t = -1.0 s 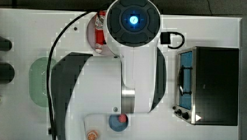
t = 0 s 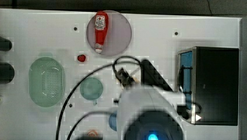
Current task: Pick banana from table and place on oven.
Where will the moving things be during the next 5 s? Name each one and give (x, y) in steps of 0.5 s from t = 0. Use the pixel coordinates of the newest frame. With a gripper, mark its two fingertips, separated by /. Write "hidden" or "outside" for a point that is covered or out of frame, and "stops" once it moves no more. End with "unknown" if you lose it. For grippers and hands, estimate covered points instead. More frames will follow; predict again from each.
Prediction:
peeled yellow banana: (129, 82) (129, 82) (129, 82) (129, 82) (129, 82) (130, 81) (131, 78) (135, 73) (153, 76) (180, 84) (206, 92)
robot gripper: (124, 104)/(150, 104) (123, 96)/(145, 95) (121, 89)/(141, 87) (120, 82)/(137, 80) (124, 83)/(135, 82) (127, 81)/(135, 81) (129, 78)/(138, 78) (132, 77)/(143, 78) (151, 82)/(162, 83) (178, 88)/(188, 90) (205, 95)/(213, 97)

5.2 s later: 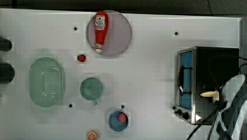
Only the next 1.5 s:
robot gripper: (216, 97)/(223, 99) (194, 97)/(208, 98) (172, 96)/(192, 97) (149, 95)/(177, 96)

